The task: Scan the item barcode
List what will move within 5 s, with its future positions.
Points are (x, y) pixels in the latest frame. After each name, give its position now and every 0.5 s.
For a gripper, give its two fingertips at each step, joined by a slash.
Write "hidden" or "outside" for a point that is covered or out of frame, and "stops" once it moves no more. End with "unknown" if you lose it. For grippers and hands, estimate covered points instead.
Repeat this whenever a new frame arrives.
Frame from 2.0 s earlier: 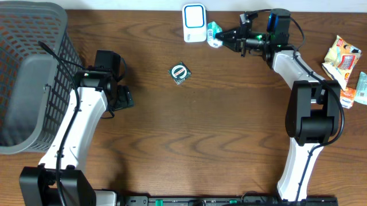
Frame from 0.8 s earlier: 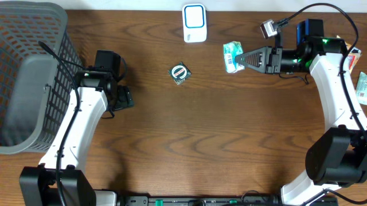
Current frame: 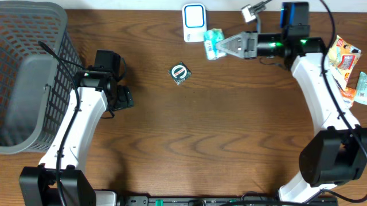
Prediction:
small teal and white packet: (214, 44) (211, 28) (209, 13) (204, 4) (198, 5) (217, 3) (294, 49) (310, 59) stops
robot's right gripper: (215, 46)/(215, 46) (214, 44)/(214, 44) (210, 8)/(212, 8) (201, 4)/(203, 3) (197, 17)/(197, 17) (238, 10)/(239, 10) (314, 55)/(336, 54) (261, 44)/(281, 52) (191, 53)/(212, 53) (164, 68)/(186, 55) (172, 76)/(189, 65)

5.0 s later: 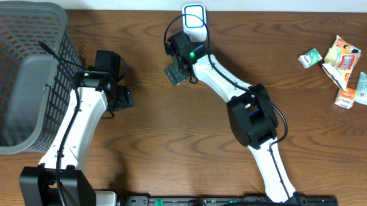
dark green box with round label: (179, 73) hidden hidden hidden hidden hidden (200, 41) (200, 41) hidden hidden hidden
robot's right gripper: (172, 76)/(189, 65) (175, 76)/(185, 70) (179, 64)/(190, 58) (190, 7)/(203, 4) outside (188, 1)/outside (195, 32)/(212, 33) (196, 28)/(217, 31) (192, 37)/(214, 33) (194, 39)/(210, 36) (189, 39)/(206, 36)

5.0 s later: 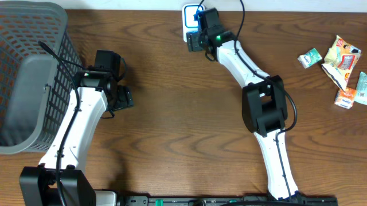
robot's right gripper: (189, 39)/(206, 36) (193, 39)/(206, 37) (201, 32)/(215, 27) (199, 8)/outside (189, 8)/outside (219, 26)/(234, 15) (218, 44)/(240, 36) (211, 61)/(229, 54) (210, 62)/(220, 56) (223, 59)/(233, 52) (294, 50)/(311, 49)

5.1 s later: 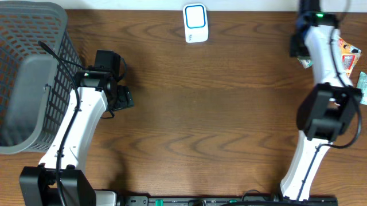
robot's right gripper: (300, 53)/(320, 53) (298, 65)/(327, 71) (279, 45)/(312, 49) (258, 106)/(296, 96) (280, 154)/(319, 143) (281, 156)/(321, 144) (291, 154)/(333, 149) (301, 134)/(346, 133) (271, 124)/(308, 118) (265, 118)/(300, 111) (261, 116)/(294, 110)

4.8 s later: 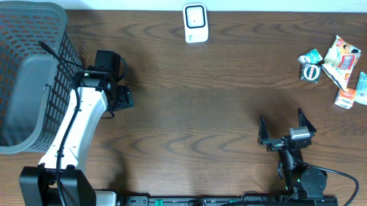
robot's left gripper: (94, 109)/(123, 102) (94, 109)/(123, 103) (94, 109)/(123, 103) (94, 109)/(123, 102) (94, 109)/(123, 103) (94, 110)/(123, 103) (101, 117)/(129, 109) (113, 128)/(139, 125) (113, 127)/(139, 126) (99, 121)/(128, 119) (93, 116)/(122, 113)

